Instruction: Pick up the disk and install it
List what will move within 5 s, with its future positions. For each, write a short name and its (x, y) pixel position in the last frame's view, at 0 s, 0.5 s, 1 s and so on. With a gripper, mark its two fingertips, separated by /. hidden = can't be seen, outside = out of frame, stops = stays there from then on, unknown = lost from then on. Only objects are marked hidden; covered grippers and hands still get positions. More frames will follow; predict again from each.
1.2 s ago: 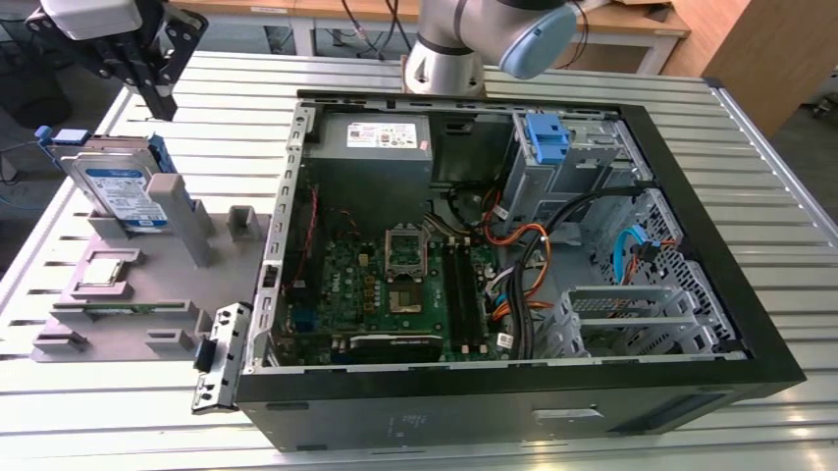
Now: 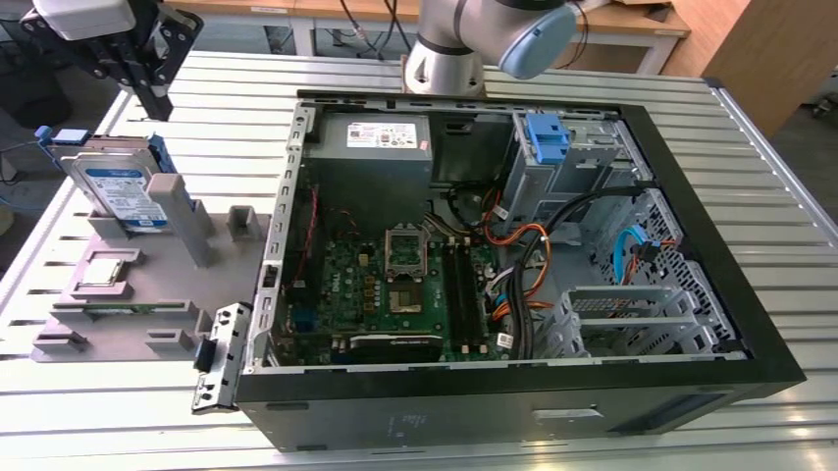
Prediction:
gripper: (169, 123)/(168, 123) (167, 123)/(166, 123) (162, 125)/(161, 125) (157, 126)/(157, 126) (153, 127)/(152, 127) (147, 128)/(146, 128) (138, 129)/(137, 129) (127, 130)/(127, 130) (117, 131)/(117, 131) (108, 131)/(108, 131) (100, 131)/(99, 131)

